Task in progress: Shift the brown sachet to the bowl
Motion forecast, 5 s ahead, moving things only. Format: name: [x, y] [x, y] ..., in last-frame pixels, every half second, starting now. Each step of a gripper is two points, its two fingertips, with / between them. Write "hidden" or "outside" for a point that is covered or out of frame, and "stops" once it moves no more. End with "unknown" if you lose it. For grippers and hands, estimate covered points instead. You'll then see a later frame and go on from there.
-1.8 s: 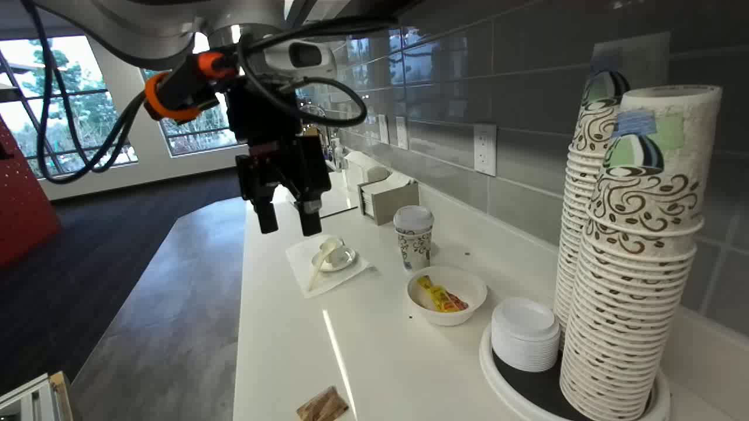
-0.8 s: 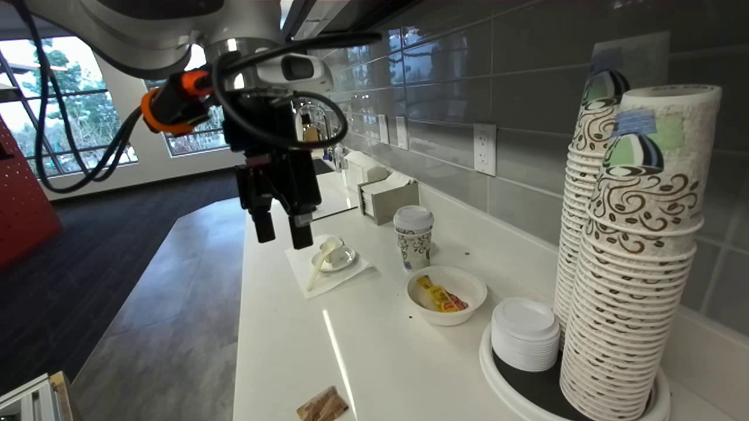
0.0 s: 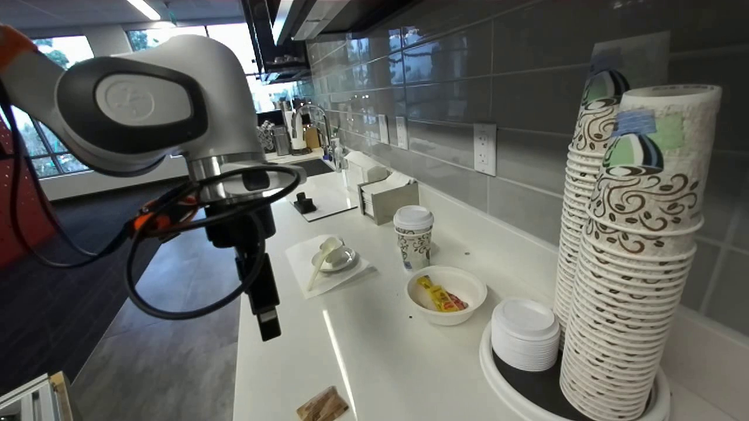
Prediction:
gripper: [274, 335]/[263, 313] [275, 358]/[272, 339] [275, 364]/[272, 345] [282, 375]/[277, 355] [309, 401]/[299, 375] [328, 419]/[311, 390] outside/[311, 392] [330, 419]/[317, 401] [331, 419]/[316, 399] [331, 417]/[317, 401] [330, 410]/[318, 398]

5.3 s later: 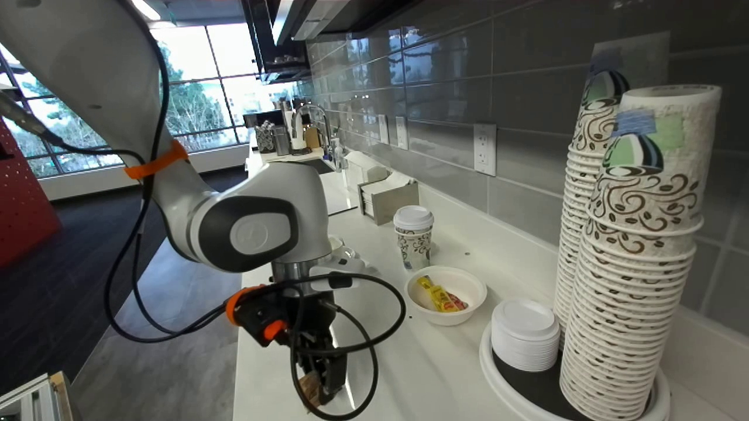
brown sachet: [317, 388] [317, 386] [314, 383] [311, 380] [317, 364] [337, 313] [355, 266] [380, 264] [406, 262] [428, 261] [441, 276]
gripper: [328, 402]/[318, 392] [325, 396]/[315, 388] [319, 394]/[311, 387] [313, 389]/[309, 386] [323, 372]/[321, 371] [343, 317]/[342, 316] [361, 267]/[360, 266] [390, 251]/[390, 250] [415, 262]/[414, 260] [434, 269]/[434, 267] [439, 275]/[440, 264]

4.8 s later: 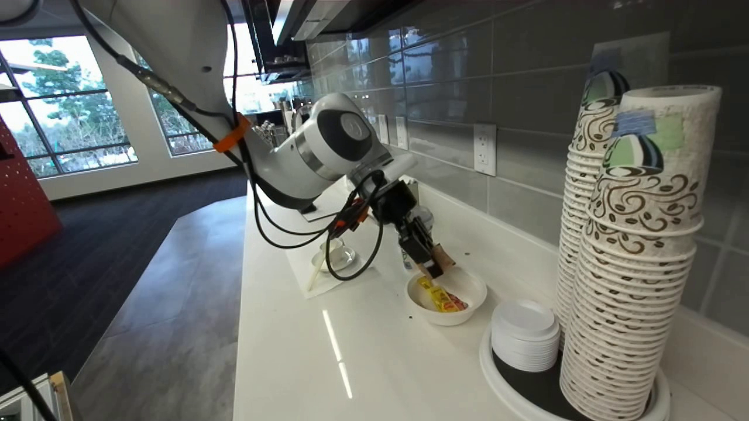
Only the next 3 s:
brown sachet: [435, 261] [450, 299] stops
gripper: [438, 274]/[439, 267] [437, 277]/[440, 260] [430, 283]/[437, 264] [380, 293]/[389, 276] [321, 300]/[330, 282] [274, 287]/[278, 263] [258, 275]/[263, 250]

